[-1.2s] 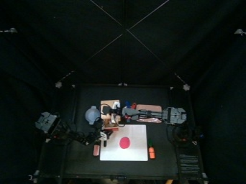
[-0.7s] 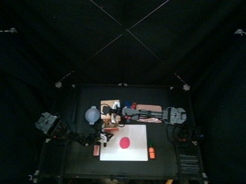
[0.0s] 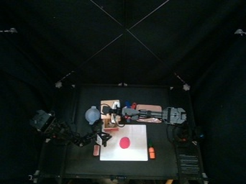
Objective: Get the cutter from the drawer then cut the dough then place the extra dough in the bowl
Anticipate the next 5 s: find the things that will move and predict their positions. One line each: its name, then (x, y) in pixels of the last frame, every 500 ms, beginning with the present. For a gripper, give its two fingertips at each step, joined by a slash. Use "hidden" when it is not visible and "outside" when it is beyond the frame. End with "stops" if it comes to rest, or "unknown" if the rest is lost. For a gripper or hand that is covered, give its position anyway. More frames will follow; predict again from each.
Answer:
left gripper: (111, 135)/(111, 137) (107, 129)/(108, 131) (104, 125)/(104, 127) (102, 126)/(102, 128) stops
right gripper: (112, 113)/(112, 121) (112, 116)/(112, 125) (112, 118)/(112, 128) (112, 119)/(112, 129) (111, 120)/(111, 129) (110, 120)/(110, 128) stops

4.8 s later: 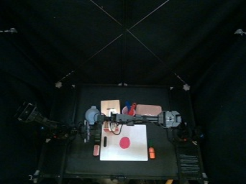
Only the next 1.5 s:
metal ring cutter: (111, 124) (112, 124) (119, 127) (131, 133)
right gripper: (110, 121)/(110, 126) (111, 121)/(111, 126) (119, 125)/(119, 130) (131, 130)/(131, 135)

